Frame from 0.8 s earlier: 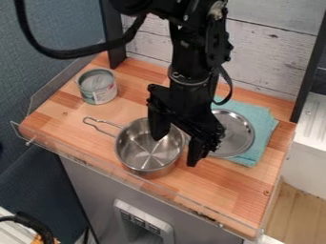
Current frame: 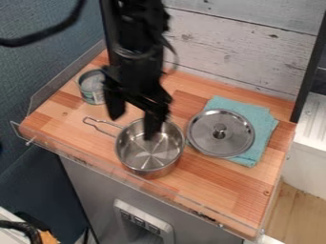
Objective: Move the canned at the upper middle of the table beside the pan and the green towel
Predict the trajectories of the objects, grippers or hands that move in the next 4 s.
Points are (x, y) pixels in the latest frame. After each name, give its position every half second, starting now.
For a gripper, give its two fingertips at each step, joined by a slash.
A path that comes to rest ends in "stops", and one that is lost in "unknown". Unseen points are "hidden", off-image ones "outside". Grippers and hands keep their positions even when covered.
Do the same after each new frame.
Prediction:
small tin can: (97, 86) (97, 86) (97, 86) (97, 86) (97, 85) (105, 85) (137, 95) (149, 93) (161, 92)
black robot gripper: (115, 119)/(148, 139) (67, 93)/(99, 106) (20, 66)/(49, 72) (18, 60)/(46, 66) (39, 66)/(67, 76) (52, 75)/(80, 85) (73, 86)/(102, 95) (82, 80)/(111, 89) (91, 75)/(120, 84)

